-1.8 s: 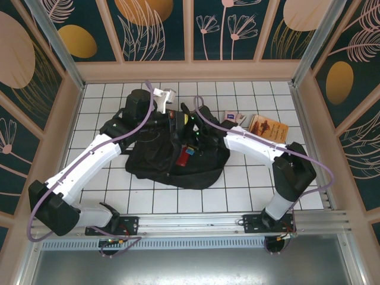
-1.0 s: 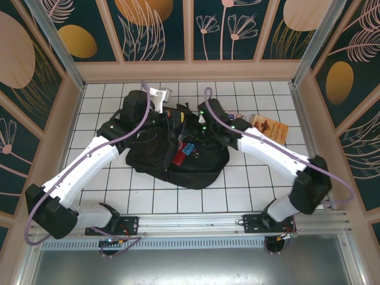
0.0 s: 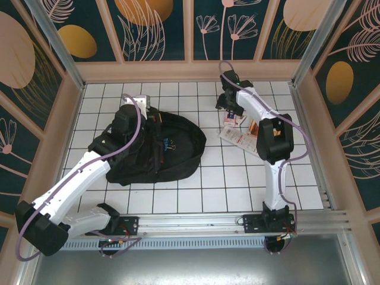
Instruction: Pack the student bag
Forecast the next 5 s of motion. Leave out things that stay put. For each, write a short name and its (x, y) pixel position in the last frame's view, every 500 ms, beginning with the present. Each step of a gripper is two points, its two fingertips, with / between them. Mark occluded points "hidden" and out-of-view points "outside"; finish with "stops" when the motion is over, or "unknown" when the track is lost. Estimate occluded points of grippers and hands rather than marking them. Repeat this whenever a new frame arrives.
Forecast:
black backpack: (156, 148) (156, 148) (156, 148) (156, 148) (156, 148) (157, 149) (166, 151) (179, 152) (179, 150) (176, 147) (177, 153)
small pink and blue box: (230, 118) (230, 118) (230, 118) (230, 118) (229, 119) (229, 119) hidden (208, 124) hidden hidden hidden
blue binder clips: (166, 144) (166, 144) (166, 144) (166, 144) (167, 144) (168, 145) (177, 147) (190, 150) (189, 148) (184, 146) (188, 154)
red rectangular item: (161, 155) (161, 155) (161, 155) (161, 155) (161, 155) (161, 155) hidden (183, 157) (182, 155) (179, 152) (181, 157)
left gripper: (161, 119)/(159, 121) (162, 119)/(160, 121) (162, 119)/(160, 122) (162, 119)/(160, 122) (163, 119)/(161, 122) (165, 120)/(163, 123) (172, 121)/(170, 123) (179, 118)/(178, 121) (181, 116)/(180, 118) (179, 116)/(178, 118) (180, 119)/(178, 122)
right gripper: (221, 108)/(237, 115) (222, 111)/(238, 117) (221, 115)/(239, 119) (219, 120)/(237, 122) (219, 122)/(237, 123) (223, 117)/(235, 118) (215, 115)/(223, 121) (192, 124)/(192, 136) (174, 126)/(175, 137) (185, 120)/(188, 131) (226, 109)/(231, 118)

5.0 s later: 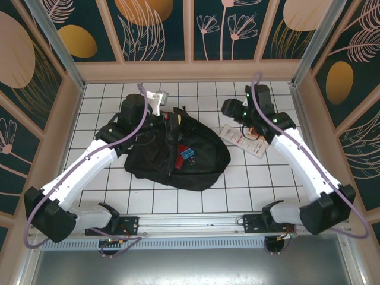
black backpack: (177, 153) (177, 153) (177, 153) (177, 153) (177, 153) (177, 153) (176, 149) (172, 146) stops
small white eraser: hidden (240, 119) (240, 119) (240, 119) (240, 119) hidden (192, 148) hidden hidden hidden hidden
blue binder clips: (188, 154) (188, 154) (188, 154) (188, 154) (188, 154) (188, 154) (186, 150) (181, 148) (179, 150) stops
red rectangular item: (181, 157) (181, 157) (181, 157) (181, 157) (181, 157) (181, 157) (180, 154) (176, 152) stops
left gripper: (180, 119)/(178, 122) (179, 121)/(178, 123) (179, 121)/(177, 123) (179, 121)/(177, 123) (179, 121)/(177, 123) (178, 121)/(176, 123) (177, 117)/(175, 120) (177, 115)/(175, 117) (176, 115)/(174, 117) (174, 115)/(172, 117) (173, 113)/(171, 115)
right gripper: (226, 109)/(231, 118) (231, 114)/(242, 121) (233, 118)/(246, 122) (235, 119)/(246, 122) (237, 119)/(244, 121) (225, 117)/(231, 121) (200, 133)/(204, 138) (177, 133)/(180, 140) (186, 125)/(189, 133) (215, 124)/(218, 131) (241, 126)/(245, 134)

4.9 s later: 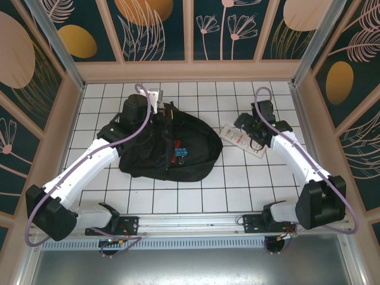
black backpack: (170, 145) (170, 140) (175, 128) (179, 125) (179, 124) (179, 124) (179, 124) (180, 124) (181, 125) (184, 129) (182, 135)
flat white stationery case: (243, 141) (243, 141) (243, 141) (243, 141) (243, 141) (243, 141) (243, 139) (242, 134) (248, 127) (257, 118) (253, 119)
blue binder clips: (181, 153) (182, 147) (190, 131) (196, 128) hidden hidden hidden hidden (197, 128) (195, 134) (193, 142)
red rectangular item: (175, 152) (176, 149) hidden hidden hidden hidden hidden hidden hidden (189, 134) (186, 142)
left gripper: (172, 115)/(170, 117) (174, 107)/(173, 109) (180, 94)/(179, 96) (189, 89)/(187, 92) (192, 90)/(190, 92) (194, 90)/(192, 92) (196, 91)/(194, 93) (197, 92)/(195, 94) (194, 92)/(192, 94) (186, 95)/(184, 98) (183, 99)/(182, 101)
right gripper: (237, 123)/(241, 130) (256, 139)/(261, 150) (263, 146)/(268, 158) (262, 146)/(269, 159) (261, 146)/(269, 161) (261, 145)/(268, 158) (259, 142)/(264, 153) (252, 137)/(256, 143) (257, 129)/(260, 134) (260, 122)/(262, 126) (257, 124)/(259, 128)

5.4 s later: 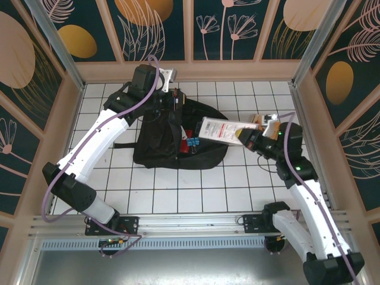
black backpack: (182, 135) (186, 135) (194, 132) (188, 134) (184, 135) (183, 130) (177, 129) (170, 127) (163, 126) (157, 127) (153, 128)
flat white stationery case: (228, 132) (203, 130) (191, 126) (184, 128) (177, 131) (176, 125) hidden hidden hidden hidden hidden
orange book: (268, 129) (268, 129) (268, 129) (268, 129) (268, 129) (268, 129) (256, 130) (244, 131) (232, 131) (223, 129) (213, 125)
blue binder clips: (193, 142) (198, 143) (205, 140) (199, 141) (195, 144) (197, 137) (190, 133) (183, 130) (177, 127) hidden hidden
red rectangular item: (185, 142) (188, 144) (194, 141) (189, 141) (186, 142) (190, 138) hidden hidden hidden hidden hidden
left gripper: (183, 99)/(182, 101) (186, 97)/(184, 99) (189, 94)/(188, 96) (188, 94)/(186, 97) (189, 96)/(187, 98) (185, 94)/(183, 96) (180, 92)/(178, 95) (174, 91)/(172, 93) (168, 89)/(166, 91) (175, 92)/(174, 94) (180, 94)/(178, 96)
right gripper: (236, 132)/(239, 136) (207, 128)/(208, 132) (192, 121)/(194, 125) (183, 112)/(186, 123) (245, 106)/(249, 115) (280, 119)/(286, 131) (269, 118)/(277, 130) (257, 118)/(268, 130) (246, 117)/(259, 129) (237, 115)/(247, 128) (225, 110)/(232, 122)

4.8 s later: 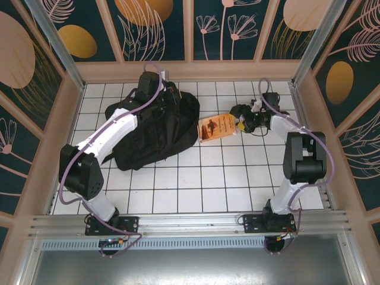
black backpack: (153, 128) (154, 128) (157, 128) (159, 128) (160, 128) (160, 128) (170, 129) (176, 131) (180, 130) (186, 127) (184, 128)
flat white stationery case: hidden hidden hidden hidden hidden hidden (166, 124) (170, 127) (173, 126) (176, 125) (176, 127)
orange book: (217, 128) (207, 122) (206, 121) (211, 125) (216, 127) (225, 124) (243, 101) (216, 117) (195, 120) (181, 112) (178, 118)
blue binder clips: hidden hidden hidden hidden hidden hidden (184, 137) (188, 140) (193, 139) (199, 136) (196, 138)
red rectangular item: hidden hidden hidden hidden hidden hidden (178, 138) (180, 140) (183, 139) stops
left gripper: (180, 94)/(178, 96) (180, 94)/(178, 96) (181, 94)/(179, 96) (182, 95)/(180, 97) (182, 95)/(180, 97) (182, 95)/(180, 97) (178, 93)/(176, 96) (178, 93)/(177, 96) (180, 90)/(178, 93) (182, 86)/(180, 88) (181, 87)/(179, 89)
right gripper: (232, 113)/(240, 126) (213, 104)/(220, 116) (205, 106)/(214, 118) (209, 112)/(221, 123) (218, 120)/(228, 127) (228, 126)/(233, 131) (244, 109)/(247, 113) (221, 121)/(224, 125) (199, 122)/(202, 127) (182, 113)/(185, 119) (182, 111)/(184, 123)

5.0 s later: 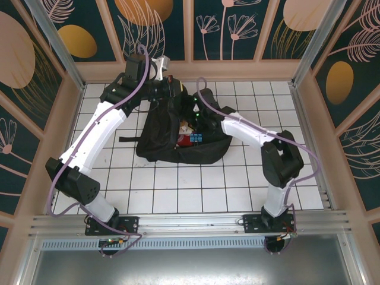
black backpack: (184, 128) (186, 135) (189, 142) (189, 146) (188, 147) (188, 147) (194, 142) (199, 138) stops
left gripper: (181, 87)/(179, 89) (196, 108)/(194, 110) (211, 129)/(209, 132) (213, 139)/(209, 142) (178, 145)/(175, 150) (155, 150)/(152, 156) (165, 135)/(161, 140) (171, 134)/(168, 138) (175, 145)/(172, 147) (175, 150)/(173, 151) (175, 151)/(172, 153)
right gripper: (182, 111)/(184, 123) (199, 111)/(201, 121) (216, 111)/(219, 119) (227, 110)/(229, 116) (219, 117)/(222, 122) (212, 127)/(215, 131) (212, 131)/(215, 135) (212, 132)/(215, 135) (212, 132)/(215, 136) (213, 132)/(216, 136) (210, 134)/(213, 137)

